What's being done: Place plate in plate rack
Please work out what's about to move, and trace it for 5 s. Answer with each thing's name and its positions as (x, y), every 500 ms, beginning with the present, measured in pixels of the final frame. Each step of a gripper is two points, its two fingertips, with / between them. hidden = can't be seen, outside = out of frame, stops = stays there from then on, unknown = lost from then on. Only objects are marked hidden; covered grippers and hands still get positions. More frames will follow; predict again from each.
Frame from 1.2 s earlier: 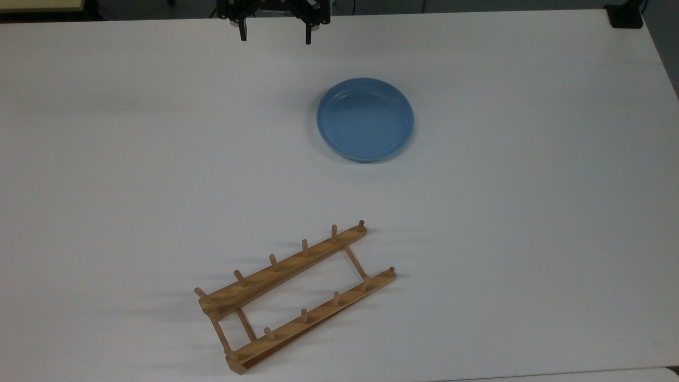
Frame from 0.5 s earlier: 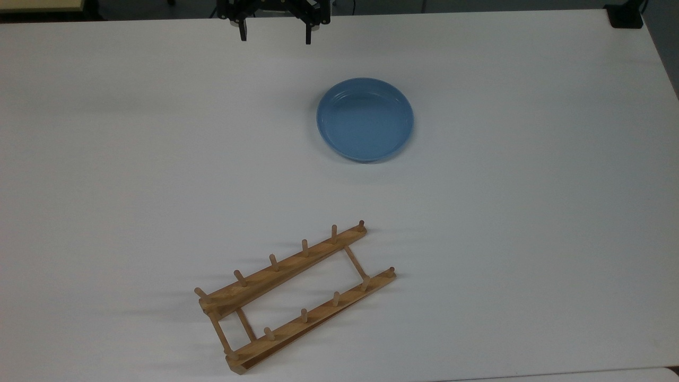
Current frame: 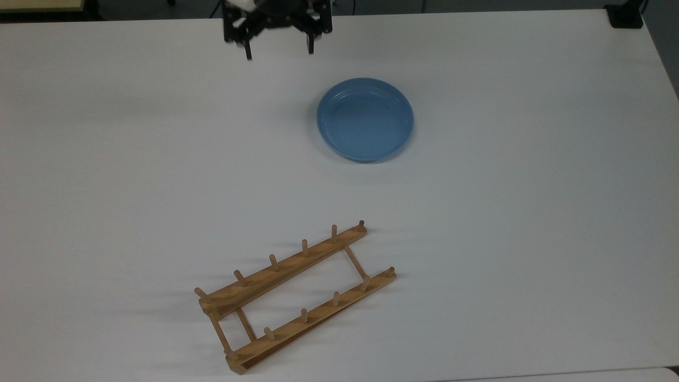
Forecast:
blue plate: (365, 120) (365, 120) (365, 120) (364, 120) (363, 120) (364, 123) (350, 141) (314, 188) (288, 230) (302, 253) (300, 262)
gripper: (254, 52)/(310, 46) (293, 107)/(332, 91) (322, 126)/(339, 117) (319, 132)/(333, 124) (327, 131)/(329, 129) (324, 124)/(326, 123) (293, 121)/(295, 121) (247, 151)/(251, 152) (225, 173)/(228, 175) (257, 202)/(259, 203) (254, 208)/(257, 210)

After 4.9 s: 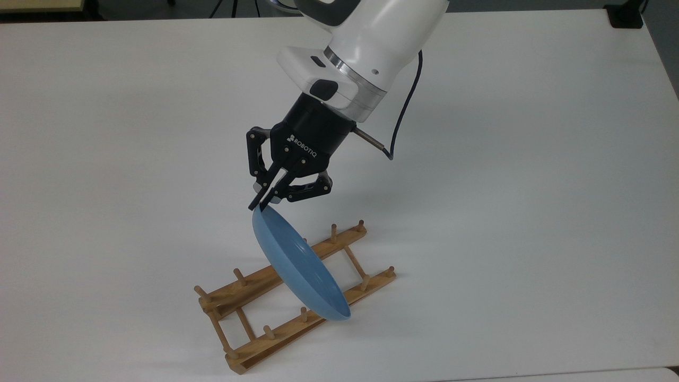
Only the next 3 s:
gripper: (255, 208)/(257, 210) (252, 208)/(255, 210) (249, 210)/(251, 211) (244, 205)/(270, 222) (257, 186)/(308, 220) (282, 129)/(338, 150) (258, 59)/(317, 59)

